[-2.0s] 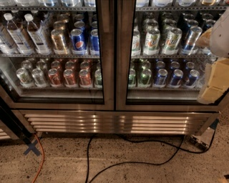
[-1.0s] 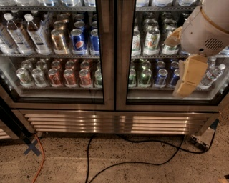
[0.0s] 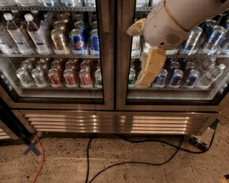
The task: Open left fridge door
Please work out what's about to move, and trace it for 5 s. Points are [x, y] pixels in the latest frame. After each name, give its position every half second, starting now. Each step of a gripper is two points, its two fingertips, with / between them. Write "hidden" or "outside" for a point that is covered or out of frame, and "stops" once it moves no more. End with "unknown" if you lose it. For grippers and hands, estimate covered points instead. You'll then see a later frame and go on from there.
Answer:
robot gripper: [138, 86]/[128, 32] [130, 80]/[123, 24] [121, 74]/[117, 16] [112, 66]/[108, 9] [103, 58]/[99, 1] [98, 60]/[100, 2] [93, 61]/[100, 4] [90, 61]/[103, 5] [92, 59]/[109, 5] [91, 55]/[112, 4] [91, 51]/[115, 3]

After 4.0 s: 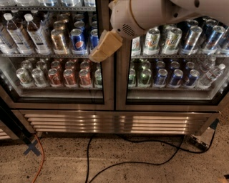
robot gripper: [92, 59]/[109, 5] [91, 55]/[112, 4] [91, 51]/[115, 3] [89, 46]/[115, 2] [87, 38]/[111, 0] [88, 33]/[111, 0] [88, 33]/[111, 0] [89, 35]/[112, 0] [87, 34]/[110, 0] [84, 30]/[108, 0] [83, 27]/[105, 0]

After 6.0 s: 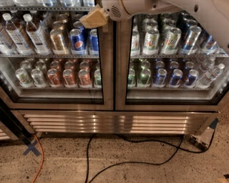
robot gripper: [81, 21]/[99, 0] [86, 17]/[100, 1] [91, 12]/[101, 1] [94, 8]/[101, 2] [95, 8]/[101, 2] [96, 6]/[102, 1] [97, 5]/[102, 1] [97, 6]/[101, 1] [96, 7]/[100, 2] [95, 9]/[99, 3] [92, 11]/[97, 5]

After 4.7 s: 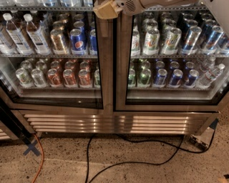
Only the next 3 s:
steel-framed glass fridge door: [57, 56] [58, 54] [57, 51] [54, 52] [50, 54] [46, 56] [42, 59]
robot gripper: [94, 10]/[98, 4] [92, 11]/[98, 5] [93, 11]/[98, 5] [93, 11]/[98, 6] [95, 11]/[99, 6] [98, 12]/[102, 7] [101, 13]/[104, 7]

